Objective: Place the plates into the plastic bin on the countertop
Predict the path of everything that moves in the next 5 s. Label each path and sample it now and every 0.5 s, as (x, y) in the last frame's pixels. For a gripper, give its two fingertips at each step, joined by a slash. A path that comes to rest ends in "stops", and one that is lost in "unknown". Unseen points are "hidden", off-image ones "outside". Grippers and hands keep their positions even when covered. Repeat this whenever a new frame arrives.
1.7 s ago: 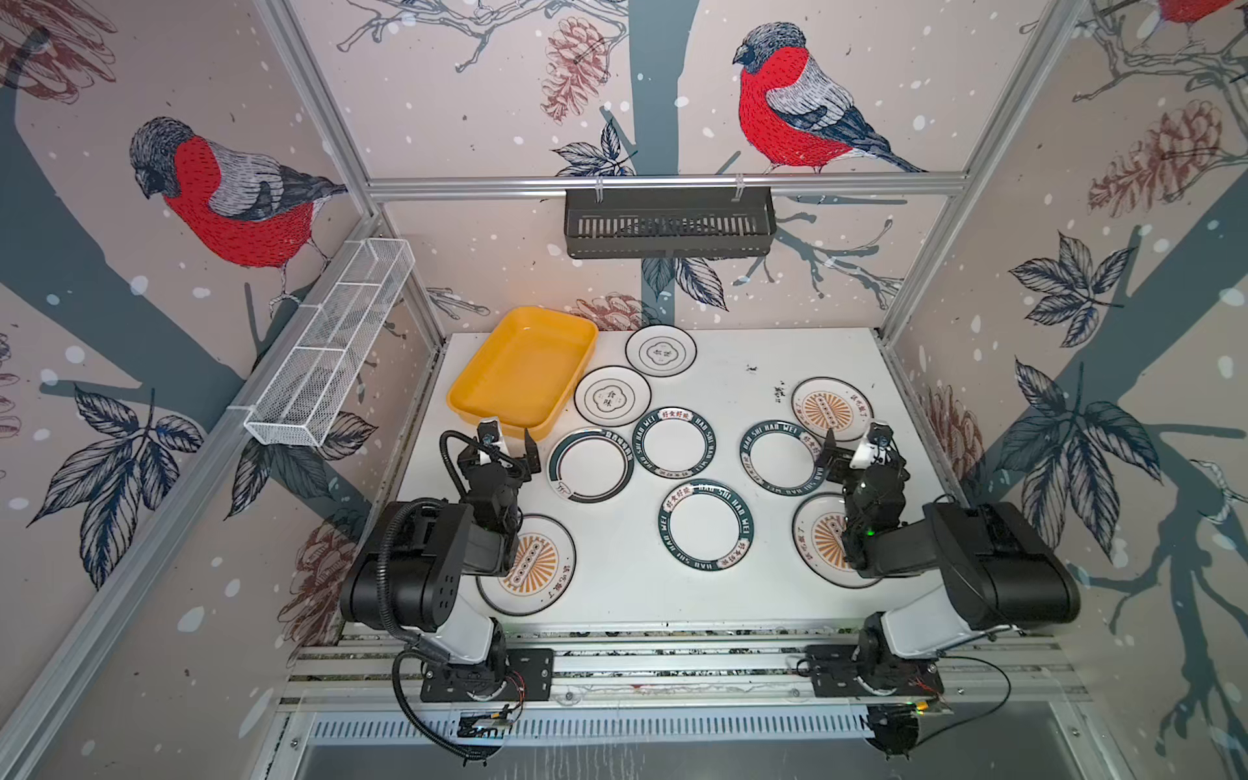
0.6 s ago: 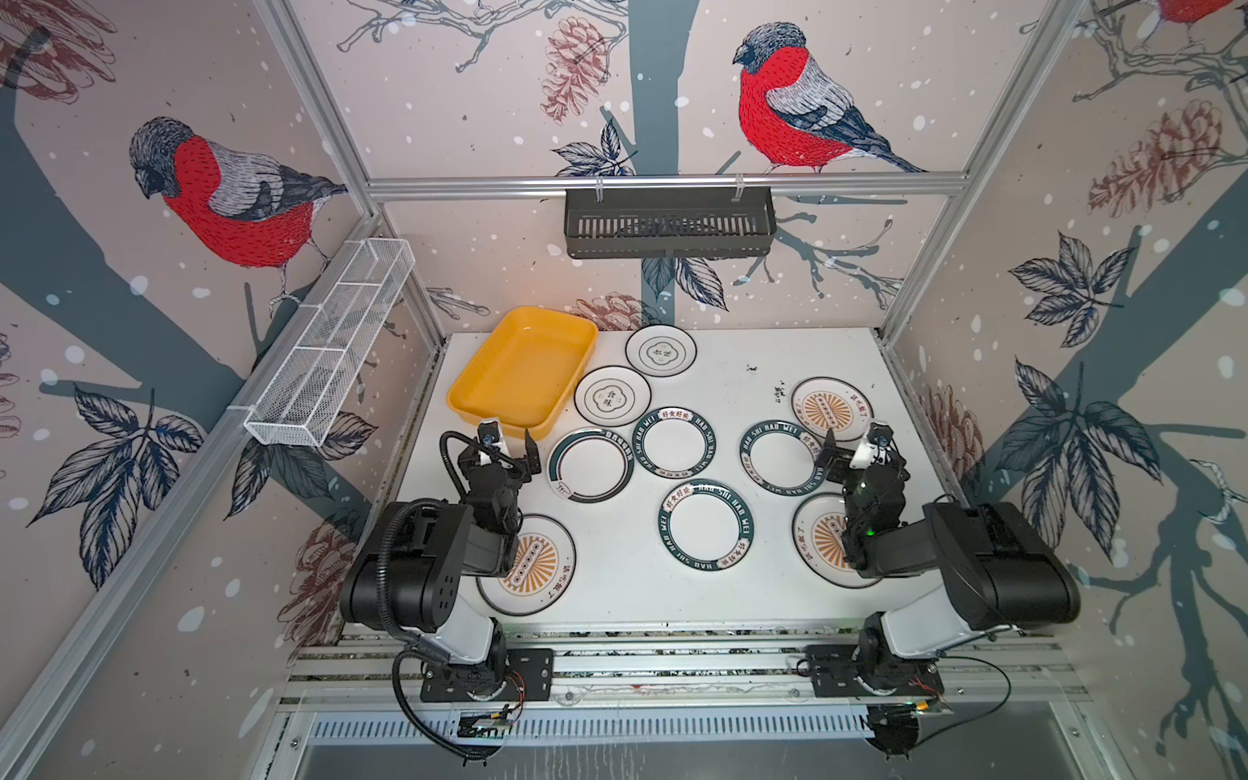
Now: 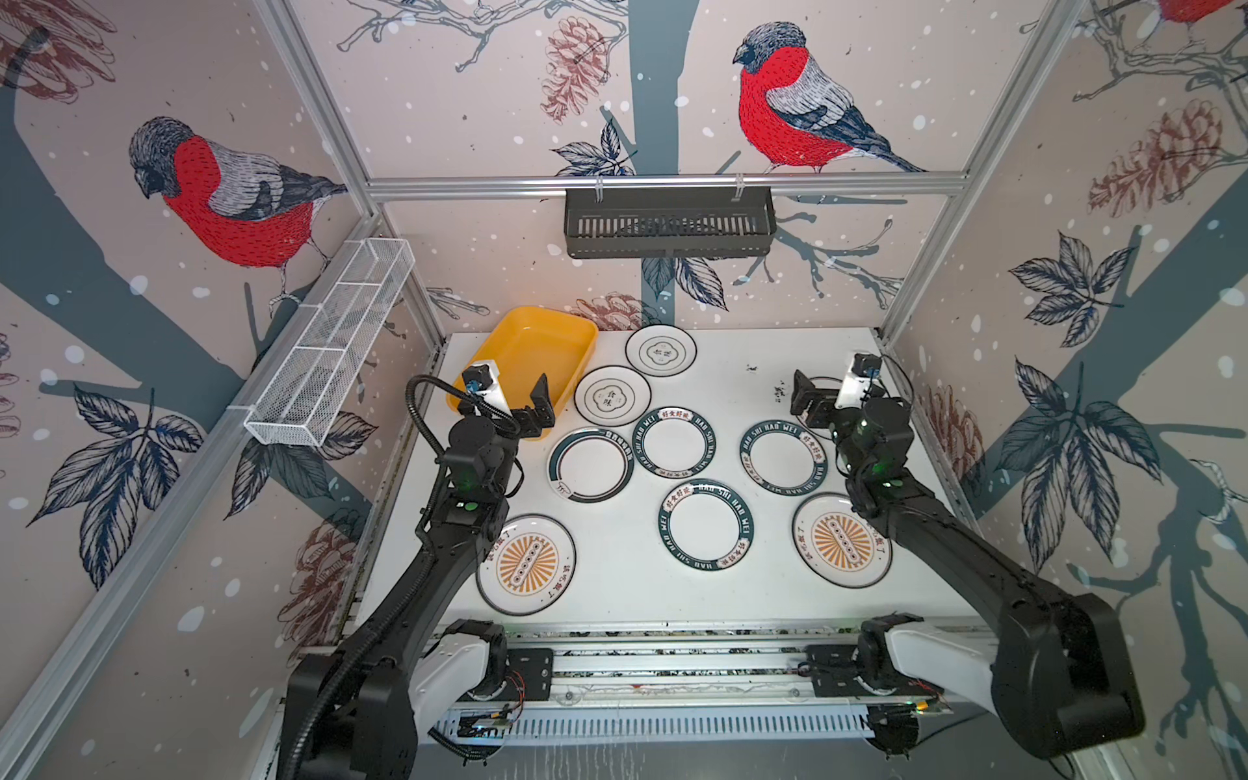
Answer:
white plate with dark striped rim: (591, 464) (591, 464) (591, 464) (591, 464) (591, 464) (591, 464) (592, 464) (595, 463) (589, 454) (571, 407) (547, 372)
robot's left gripper: (494, 382)/(544, 377) (612, 461)/(643, 454) (582, 439)/(615, 423) (523, 474)/(558, 452) (533, 490)/(562, 472) (548, 490)/(567, 478) (553, 487)/(562, 480) (560, 476)/(561, 475) (551, 461)/(553, 460) (533, 412)/(535, 411) (515, 384)/(516, 383)
robot's right gripper: (797, 373)/(846, 374) (693, 441)/(721, 432) (703, 427)/(732, 431) (696, 417)/(722, 426) (684, 410)/(712, 414) (694, 405)/(725, 410) (703, 406)/(735, 412) (709, 405)/(742, 412) (711, 406)/(743, 413) (716, 401)/(749, 407) (720, 400)/(753, 404)

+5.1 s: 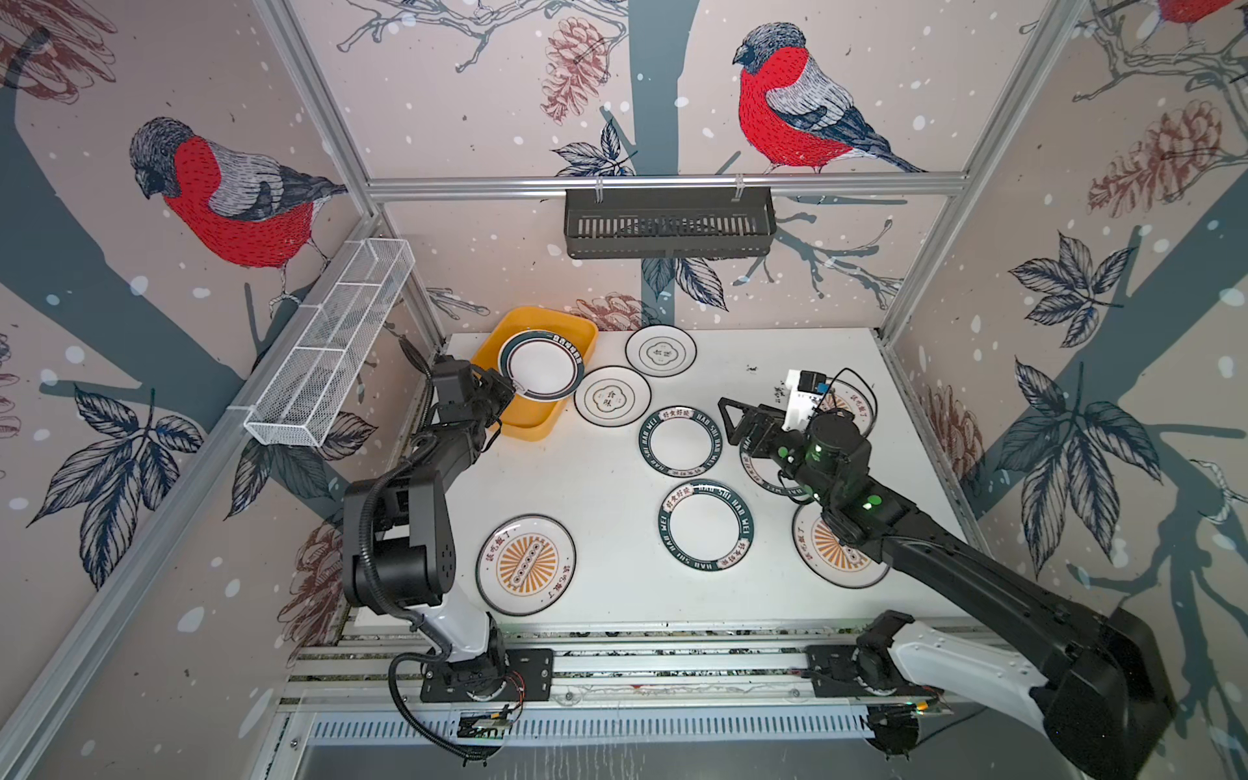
robot's left gripper: (509, 381)/(510, 379) (503, 381)/(504, 379) (503, 380)/(504, 378) (503, 382)/(504, 380) (503, 388)/(506, 381) (490, 381)/(503, 361) (480, 388)/(502, 368) (466, 453)/(501, 423) (446, 527)/(481, 486) (450, 557)/(479, 510) (467, 589)/(491, 540)
robot's right gripper: (722, 400)/(754, 405) (721, 397)/(755, 404) (722, 396)/(756, 404) (728, 388)/(763, 397) (732, 388)/(767, 398) (738, 389)/(774, 400) (746, 391)/(783, 402) (745, 402)/(783, 413) (749, 407)/(786, 416) (762, 404)/(798, 416) (776, 395)/(811, 414)

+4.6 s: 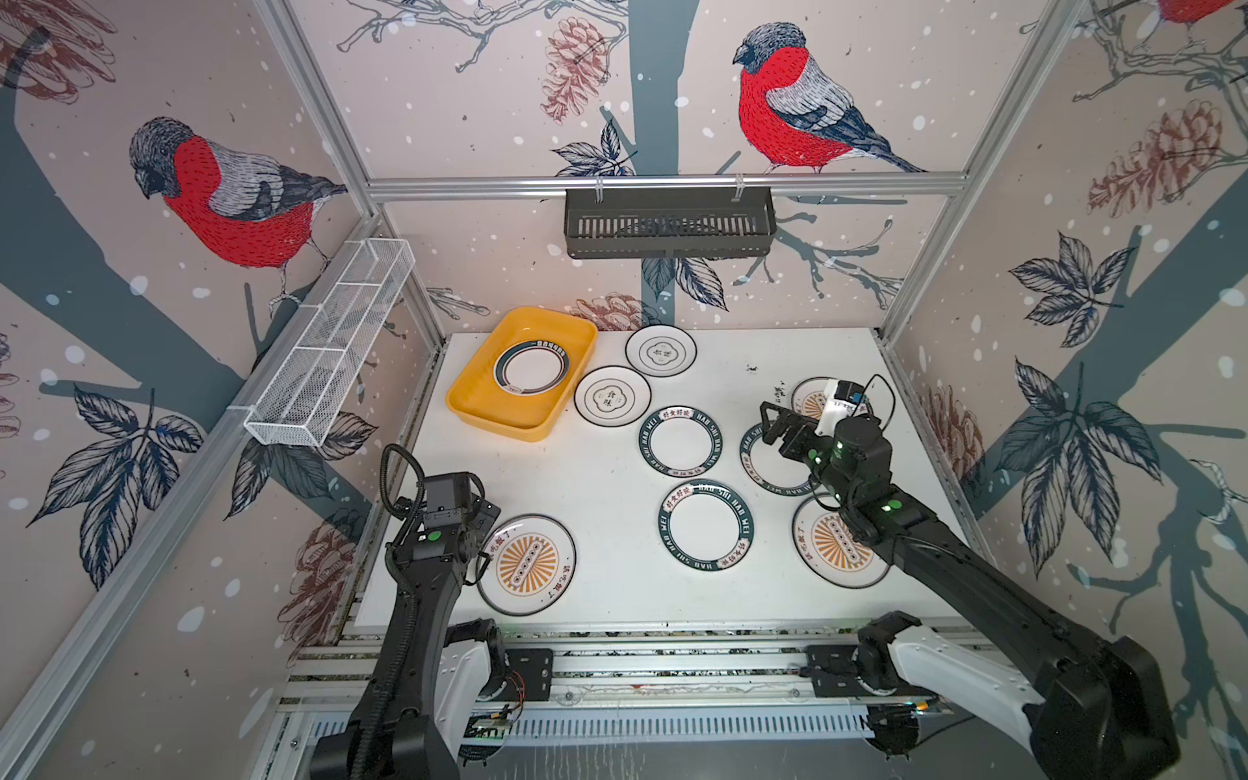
orange sunburst plate: (527, 564) (535, 559) (544, 554) (562, 545) (584, 535) (590, 532) (595, 528) (591, 511) (587, 493) (587, 466) (587, 421)
robot's left gripper: (450, 560)/(479, 512) (468, 592)/(491, 542) (475, 589)/(494, 538) (520, 563)/(533, 515) (545, 553)/(571, 514) (553, 559)/(579, 533) (560, 561)/(571, 548) (566, 549)/(568, 547) (555, 521)/(557, 519) (555, 489)/(557, 487) (556, 445)/(557, 443)

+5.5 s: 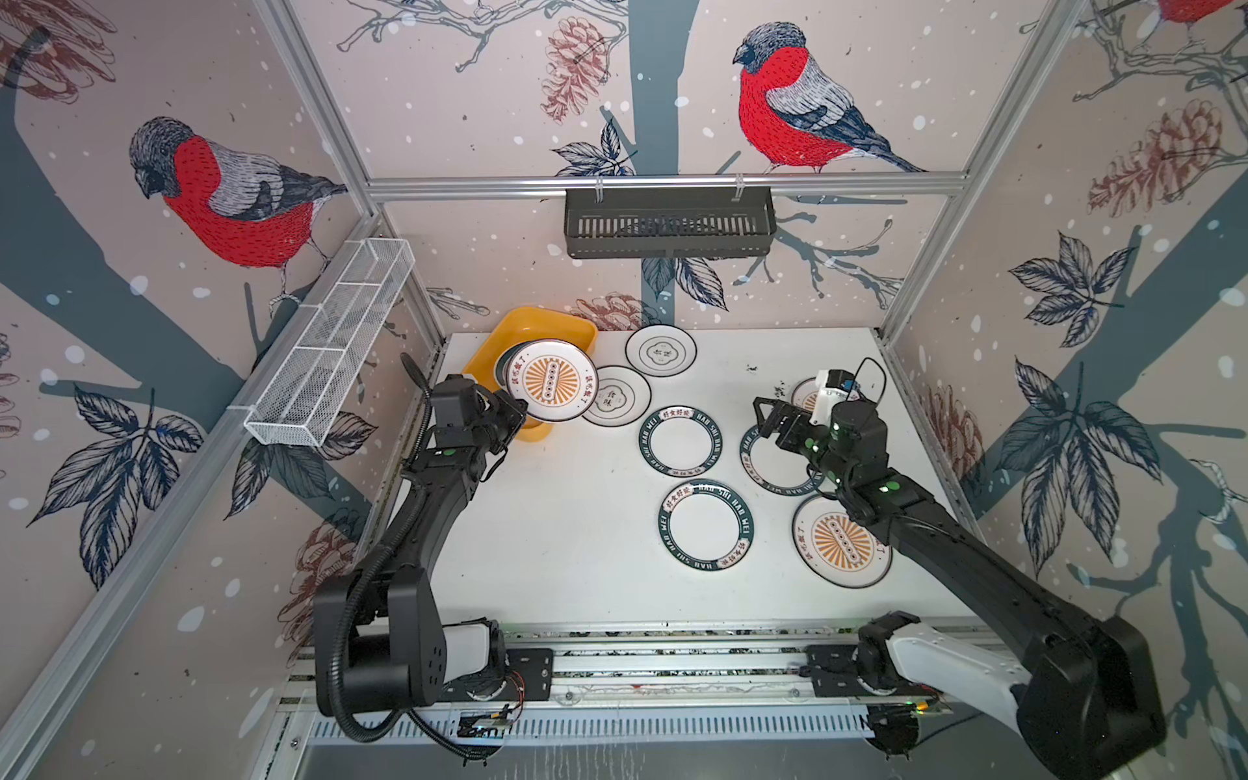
orange sunburst plate: (552, 380) (530, 353) (532, 353) (531, 355) stops
robot's left gripper: (524, 405)/(525, 403) (508, 377)/(509, 375) (514, 373)/(515, 371) (513, 376)/(513, 374) (514, 378)/(514, 376) (515, 381)/(518, 373) (512, 387)/(521, 367) (514, 392)/(528, 370) (510, 387)/(527, 364) (509, 383)/(537, 358) (560, 428)/(592, 421)
robot's right gripper: (757, 399)/(791, 411) (768, 397)/(803, 410) (762, 401)/(800, 413) (760, 397)/(798, 412) (757, 396)/(796, 411) (756, 395)/(795, 410) (756, 395)/(796, 409) (763, 402)/(803, 412) (765, 407)/(804, 417) (758, 403)/(796, 413) (752, 425)/(789, 438)

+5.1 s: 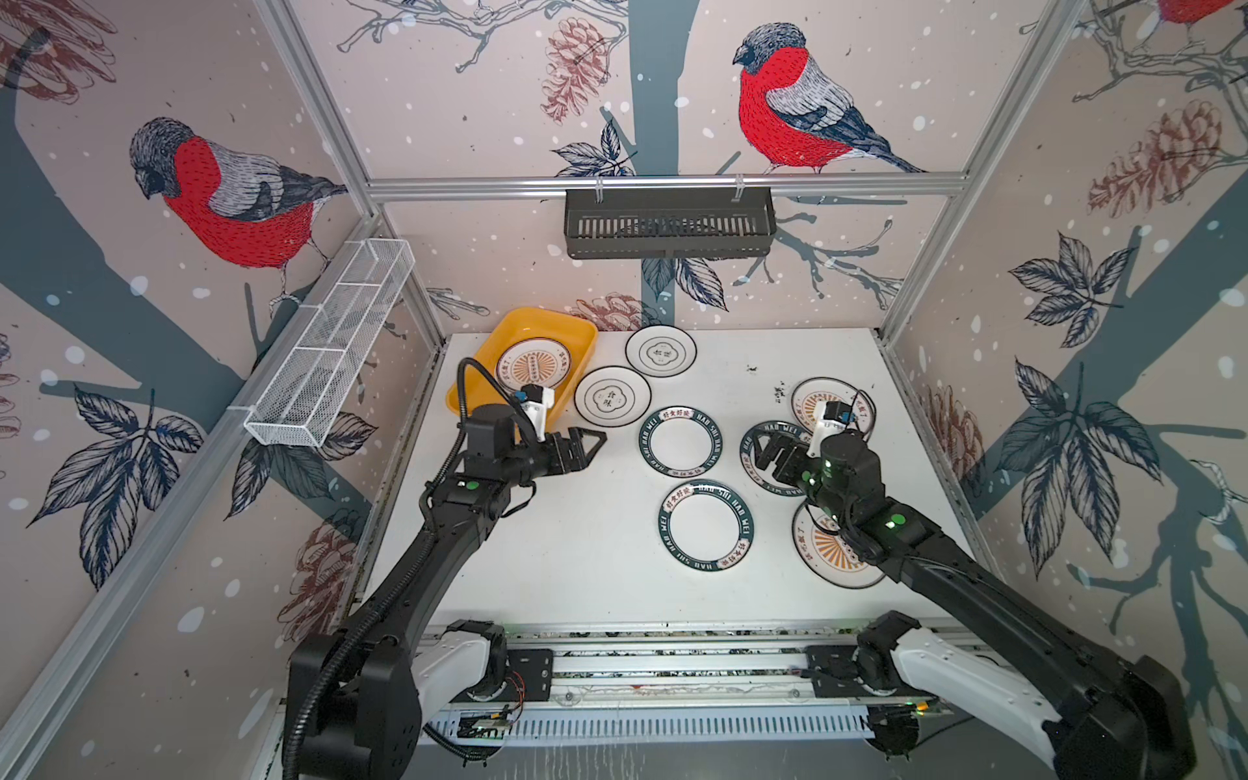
green-rimmed lettered plate: (706, 525) (706, 525) (706, 525) (706, 525) (707, 526) (710, 532) (708, 536) (710, 497) (696, 458) (665, 404) (618, 376)
robot's left gripper: (573, 442)/(605, 436) (636, 498)/(669, 502) (647, 521)/(676, 521) (657, 529)/(676, 527) (664, 527)/(671, 526) (668, 524)/(670, 523) (668, 523)/(670, 523) (669, 488)/(671, 488) (660, 461)/(661, 460) (624, 407)/(626, 406) (581, 387)/(582, 385)
robot's right gripper: (754, 429)/(790, 443) (758, 449)/(793, 465) (752, 452)/(786, 467) (753, 450)/(787, 465) (756, 448)/(790, 464) (758, 447)/(792, 463) (762, 448)/(796, 464) (763, 445)/(797, 462) (761, 433)/(790, 450) (742, 408)/(772, 421) (723, 407)/(754, 417)

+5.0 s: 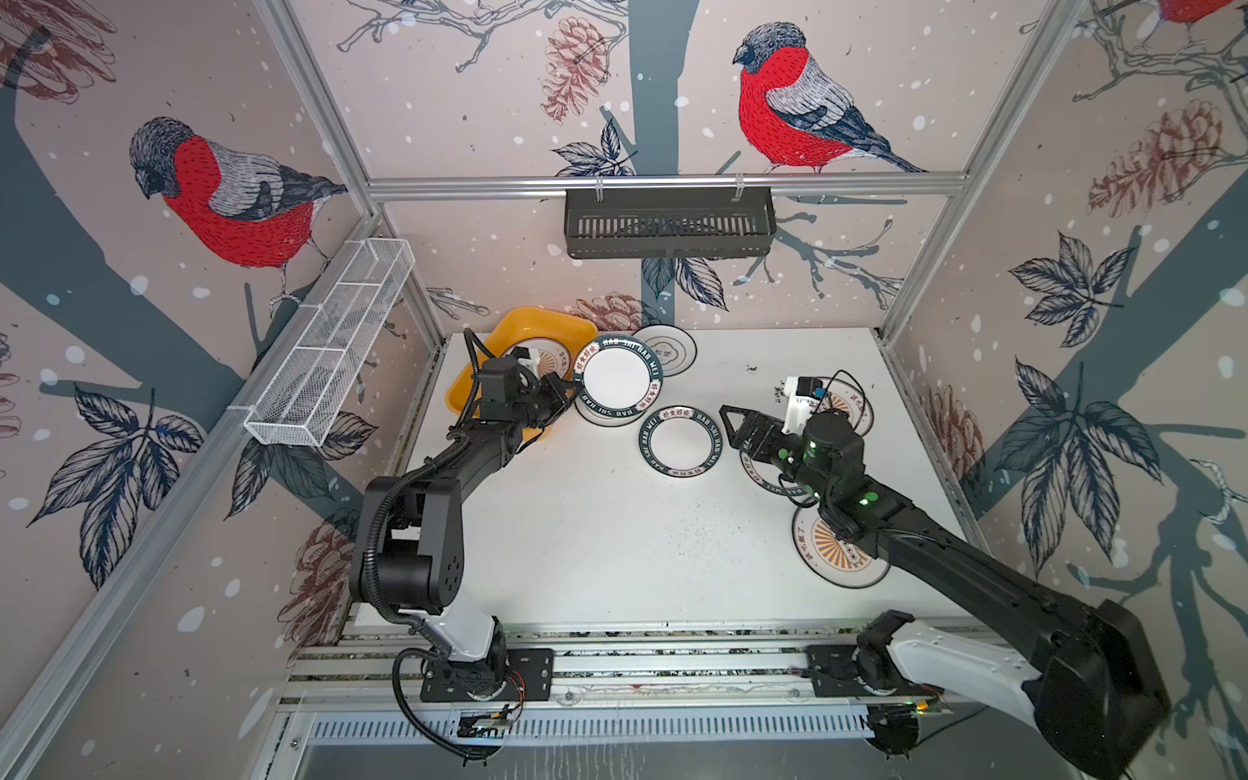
green-rimmed lettered plate: (618, 376) (573, 343) (544, 347) (536, 347) (533, 351) (529, 359) stops
robot's left gripper: (581, 387)/(582, 385) (539, 359)/(540, 357) (514, 364)/(516, 362) (509, 366)/(509, 364) (509, 363)/(510, 362) (503, 372)/(504, 370) (498, 360)/(498, 358) (506, 363)/(507, 362) (508, 370)/(509, 368) stops
robot's right gripper: (723, 407)/(754, 417) (705, 397)/(735, 403) (681, 399)/(713, 396) stops

